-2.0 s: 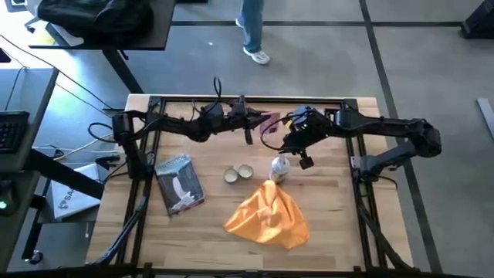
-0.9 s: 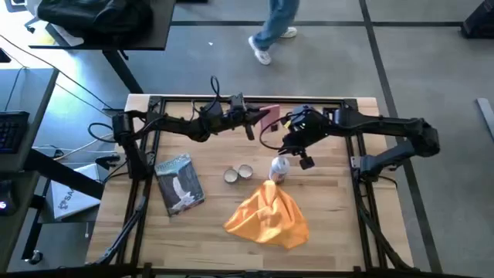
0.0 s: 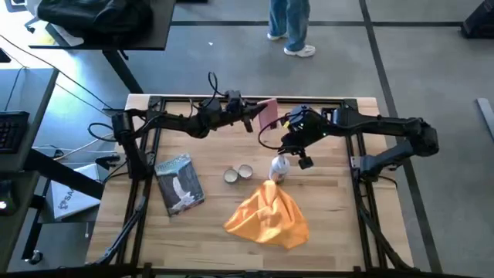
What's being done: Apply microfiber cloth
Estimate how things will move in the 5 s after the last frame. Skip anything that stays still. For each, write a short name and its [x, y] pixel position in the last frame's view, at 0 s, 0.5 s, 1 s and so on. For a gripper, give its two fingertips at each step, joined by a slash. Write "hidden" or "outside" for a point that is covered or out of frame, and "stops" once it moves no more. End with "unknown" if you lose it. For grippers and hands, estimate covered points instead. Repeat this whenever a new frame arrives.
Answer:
pink smartphone: [268, 114] [269, 114] [269, 112] [267, 114] [272, 119] [279, 125] [279, 119] [274, 120] [271, 125] [272, 123] [270, 121]
left gripper: [267, 104]/[264, 108] [268, 103]/[265, 107] [267, 101]/[264, 105] [265, 104]/[262, 108] [270, 109]/[268, 113] [279, 115]/[276, 119] [278, 109]/[274, 113] [273, 110]/[270, 114] [271, 116]/[268, 119] stops

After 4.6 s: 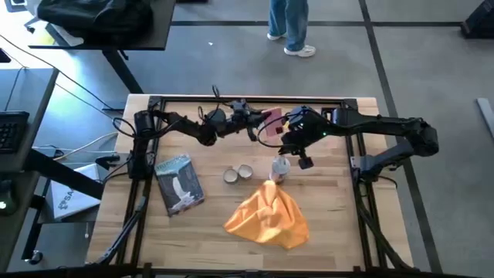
pink smartphone: [272, 122] [269, 121] [265, 120] [263, 119] [268, 113] [272, 118] [276, 129] [276, 121] [272, 117] [265, 124] [269, 133]
left gripper: [272, 113]/[269, 117] [270, 117]/[269, 120] [268, 122]/[269, 124] [267, 125]/[269, 128] [273, 125]/[273, 128] [277, 131]/[276, 135] [280, 143]/[278, 145] [280, 135]/[279, 138] [277, 131]/[276, 134] [271, 138]/[270, 141] [274, 147]/[272, 150]

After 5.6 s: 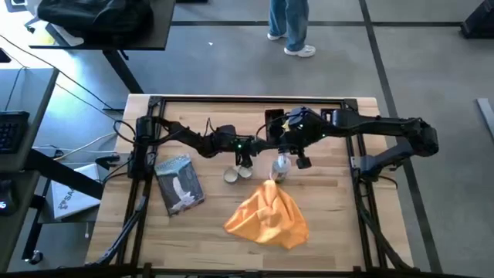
pink smartphone: [275, 128] [262, 110] [253, 119] [249, 143] [244, 157] [243, 162] [244, 165] [248, 167] [255, 163] [261, 158] [264, 154]
white squeeze bottle: [279, 168] [279, 168] [279, 168] [279, 167] [279, 164] [279, 153] [279, 141] stops
orange microfiber cloth: [269, 219] [269, 219] [269, 219] [269, 219] [269, 219] [269, 219] [269, 219] [268, 219] [269, 209] [270, 191] [267, 178]
left gripper: [279, 144]/[278, 147] [265, 122]/[267, 125] [257, 129]/[260, 132] [255, 148]/[258, 152] [252, 156]/[253, 160] [251, 159]/[251, 164] [250, 162]/[250, 166] [254, 164]/[254, 169] [258, 156]/[256, 160] [263, 151]/[260, 153] [268, 151]/[265, 153]
right gripper: [278, 148]/[277, 153] [280, 151]/[278, 161] [281, 168]/[278, 184] [280, 175]/[276, 186] [276, 169]/[272, 178] [274, 171]/[272, 181] [272, 174]/[272, 185] [270, 191]/[270, 201] [274, 183]/[274, 188] [276, 167]/[275, 171] [269, 161]/[269, 165]

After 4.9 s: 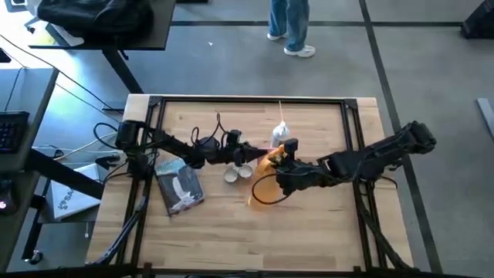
pink smartphone: [265, 154] [263, 155] [264, 157] [267, 166] stops
orange microfiber cloth: [269, 178] [261, 178] [264, 173] [270, 169] [276, 169] [297, 153] [303, 150] [294, 156] [284, 162] [278, 173] [279, 173]
right gripper: [272, 160]/[272, 164] [262, 164]/[261, 168] [270, 156]/[270, 160] [283, 150]/[282, 153] [288, 145]/[287, 149] [310, 131]/[310, 135] [313, 128]/[313, 132] [297, 140]/[297, 144] [281, 153]/[281, 157] [270, 163]/[270, 167] [271, 163]/[271, 166]

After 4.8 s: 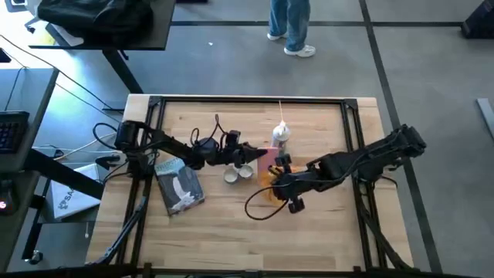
orange microfiber cloth: [278, 184] [282, 158] [283, 151] [278, 159] [272, 167] [274, 152] [269, 150] [268, 154] [272, 156] [274, 165] [275, 163]
left gripper: [268, 151]/[265, 154] [268, 150]/[265, 153] [268, 153]/[265, 155] [267, 153]/[264, 155] [266, 152]/[262, 154] [266, 155]/[262, 157] [265, 157]/[262, 159] [265, 158]/[262, 160] [266, 149]/[263, 152] [265, 140]/[262, 144] [265, 141]/[262, 144]
right gripper: [269, 168]/[269, 171] [275, 155]/[274, 159] [284, 148]/[284, 151] [277, 153]/[277, 156] [269, 158]/[269, 161] [274, 145]/[274, 150] [269, 147]/[269, 151] [269, 153]/[269, 157] [274, 160]/[274, 164] [274, 168]/[273, 173] [268, 158]/[268, 162]

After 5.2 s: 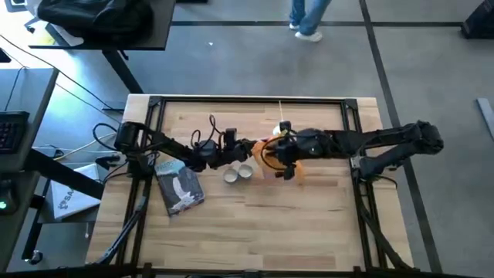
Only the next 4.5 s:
pink smartphone: [270, 161] [271, 158] [271, 155] [271, 153] [270, 151] [269, 149] [268, 146] [267, 143] [262, 146] [244, 167]
orange microfiber cloth: [276, 158] [275, 159] [274, 159] [273, 165] [272, 176] [271, 185] [270, 188] [268, 191] [268, 190] [277, 169]
left gripper: [266, 142]/[262, 145] [266, 139]/[262, 143] [266, 136]/[262, 140] [265, 134]/[262, 138] [265, 132]/[261, 136] [264, 130]/[261, 134] [262, 127]/[259, 131] [260, 124]/[257, 128] [258, 128]/[254, 133] [253, 162]/[248, 170]
right gripper: [266, 149]/[265, 153] [263, 150]/[263, 154] [261, 150]/[261, 155] [263, 157]/[263, 161] [268, 168]/[267, 172] [272, 176]/[271, 180] [273, 179]/[272, 182] [273, 181]/[273, 184] [276, 178]/[276, 182] [285, 159]/[285, 163]

